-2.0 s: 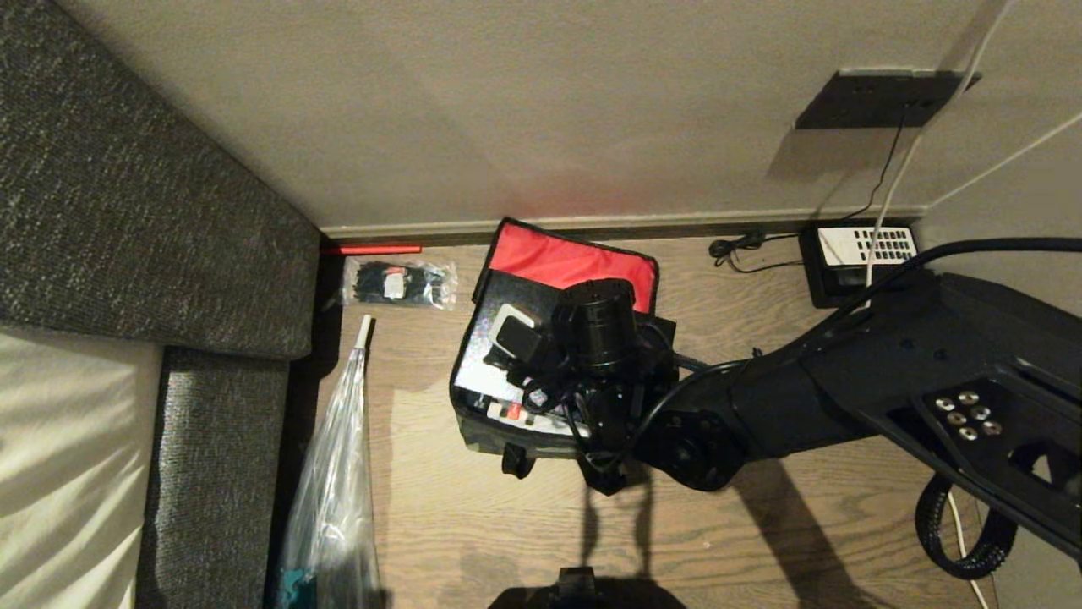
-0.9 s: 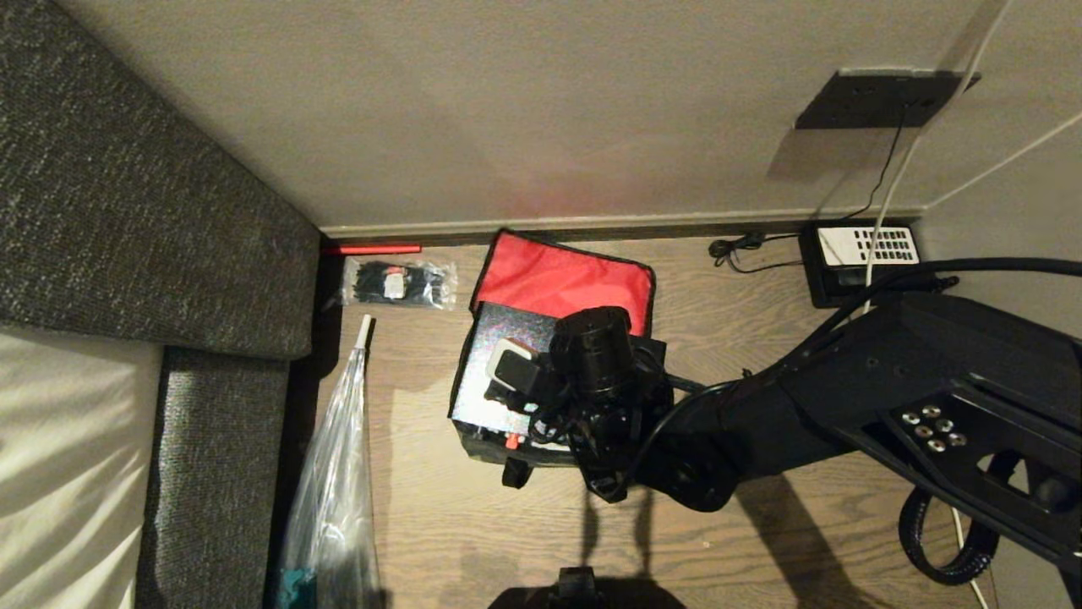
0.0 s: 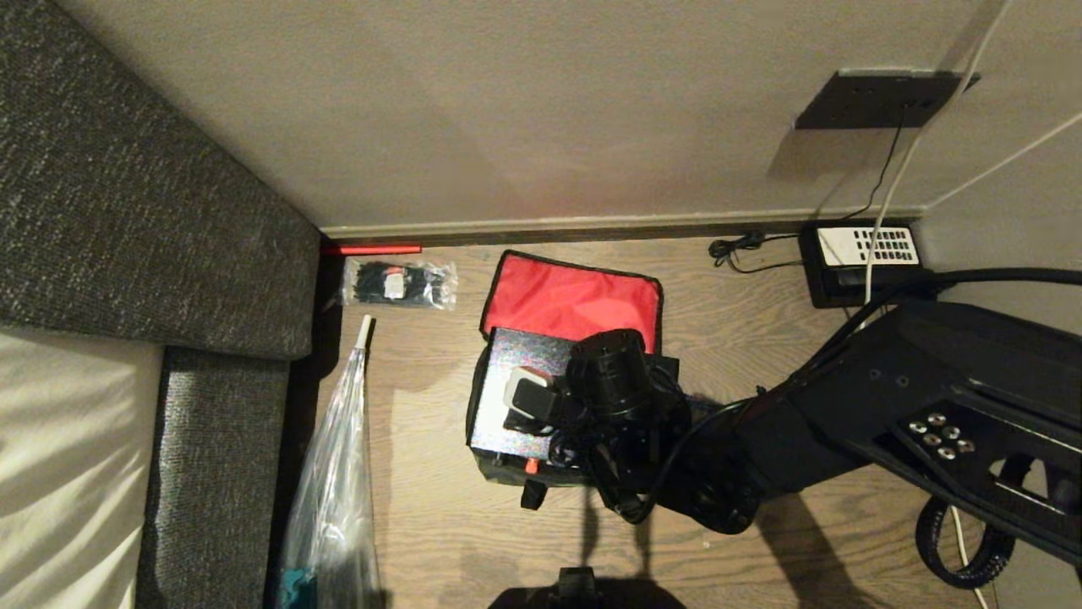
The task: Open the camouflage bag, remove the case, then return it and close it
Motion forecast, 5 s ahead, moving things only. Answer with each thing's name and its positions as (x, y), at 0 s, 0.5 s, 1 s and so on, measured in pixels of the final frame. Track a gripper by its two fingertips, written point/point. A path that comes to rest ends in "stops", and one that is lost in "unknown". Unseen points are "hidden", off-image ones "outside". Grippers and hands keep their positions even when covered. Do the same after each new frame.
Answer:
camouflage bag with red lining: (566, 376) (570, 376) (571, 381) (571, 381) (570, 381) (570, 381) (570, 381) (570, 381) (570, 381) (569, 388) (563, 418)
black case with handle: (573, 403) (570, 408) (568, 414) (568, 414) (568, 414) (568, 414) (568, 414) (568, 414) (568, 414) (566, 423) (560, 458)
robot's right gripper: (555, 368)/(557, 360) (549, 379)/(552, 372) (550, 390)/(552, 383) (548, 405)/(555, 385) (534, 416)/(555, 364) (548, 396)/(589, 334) (721, 370)/(723, 369) (739, 398)/(741, 397) (774, 428)/(776, 428) stops

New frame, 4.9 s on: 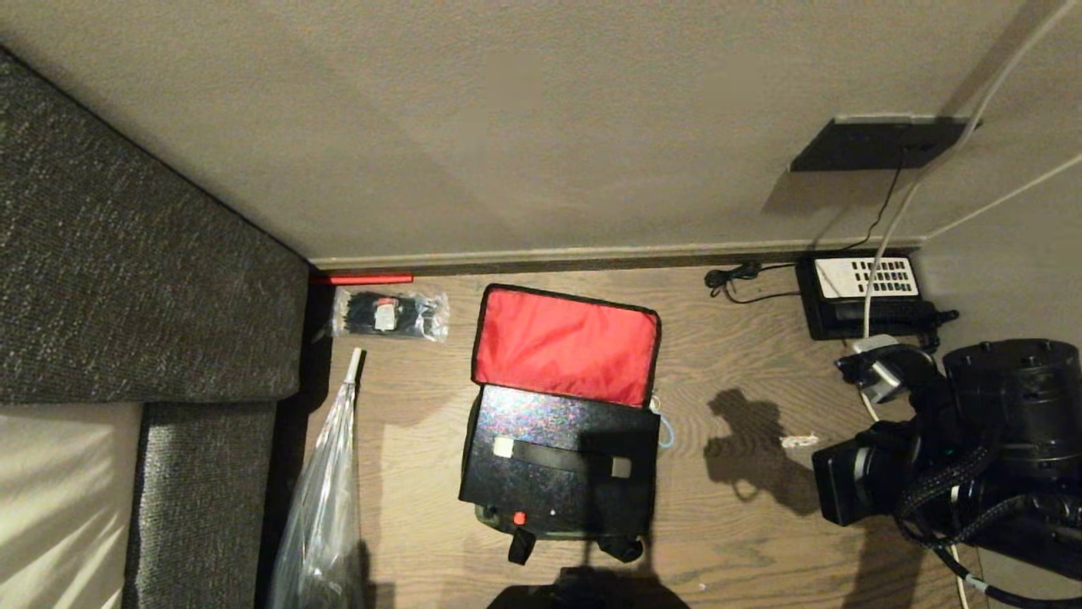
camouflage bag with red lining: (563, 418) (563, 418) (562, 414) (563, 398) (565, 386) stops
robot's right gripper: (780, 425)/(782, 425) (780, 428)/(782, 427) (779, 432)/(781, 432) (769, 427)/(771, 427) (743, 416)/(745, 416) (705, 357)/(709, 357) (674, 286)/(713, 296) (660, 250)/(701, 281) (649, 234)/(683, 278) (636, 238)/(667, 280) (642, 245)/(675, 284)

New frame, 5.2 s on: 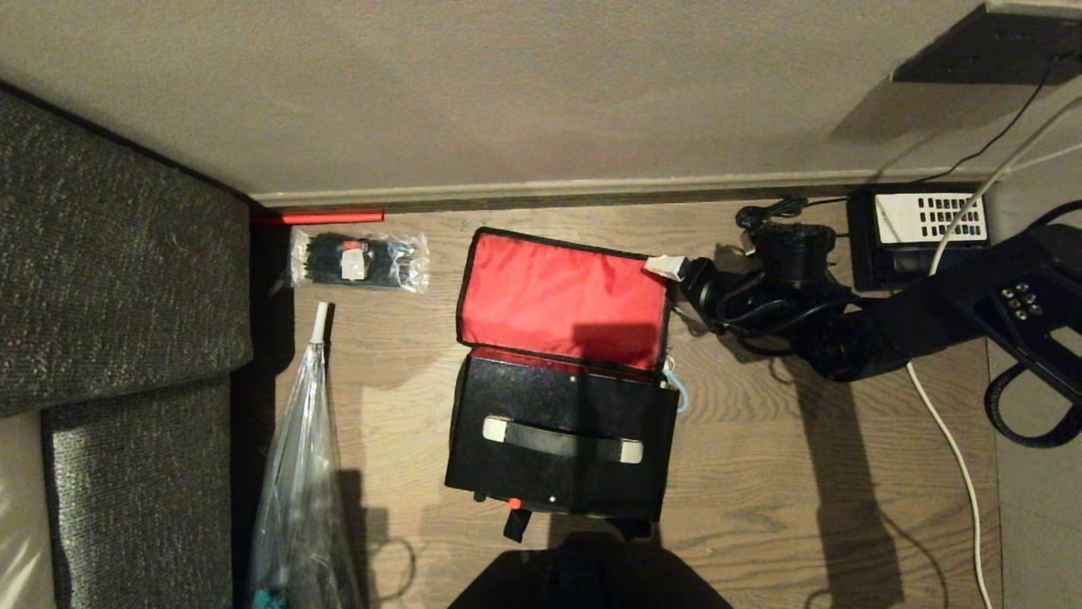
camouflage bag with red lining: (565, 381) (565, 381) (565, 381) (565, 384) (566, 391) (567, 393) (575, 406) (582, 412) stops
black case with handle: (561, 438) (561, 438) (561, 438) (561, 438) (561, 438) (563, 441) (570, 457) (580, 460) (587, 459) stops
robot's right gripper: (639, 249)/(672, 288) (620, 254)/(653, 291) (629, 255)/(647, 274) (646, 270)/(648, 271) (653, 326)/(655, 326) (653, 336)/(654, 335) (662, 373)/(663, 370) (670, 397)/(672, 394) (677, 414)/(678, 411) (679, 431)/(691, 411) (653, 429)/(682, 382)

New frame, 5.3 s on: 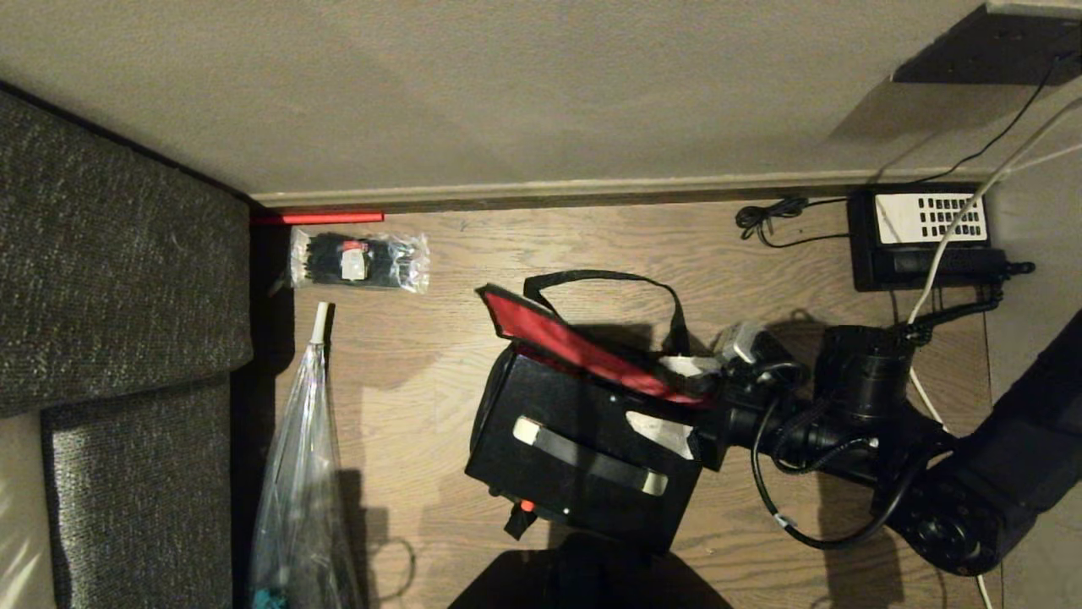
camouflage bag with red lining: (587, 416) (585, 425) (585, 425) (612, 437) (615, 436) (615, 439) (615, 432) (614, 426) (615, 422) stops
black case with handle: (588, 453) (588, 453) (588, 453) (615, 471) stops
robot's right gripper: (620, 412)/(654, 353) (606, 421)/(627, 367) (620, 407)/(622, 402) (673, 441)/(674, 436) (681, 438)/(683, 432) (676, 525)/(684, 472) (648, 560)/(669, 489) (604, 500)/(651, 447) (592, 476)/(650, 434) (633, 492)/(697, 444) (739, 461)/(765, 446)

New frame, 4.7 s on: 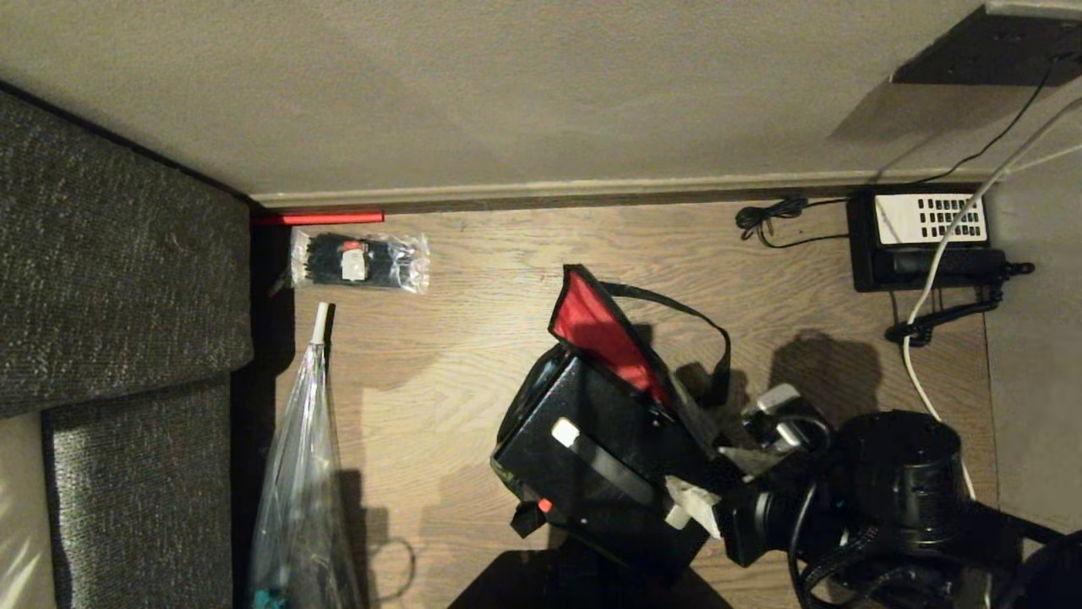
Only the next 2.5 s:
robot's right gripper: (660, 477)/(714, 443) (795, 454)/(797, 453) (982, 502)/(984, 501) outside outside outside

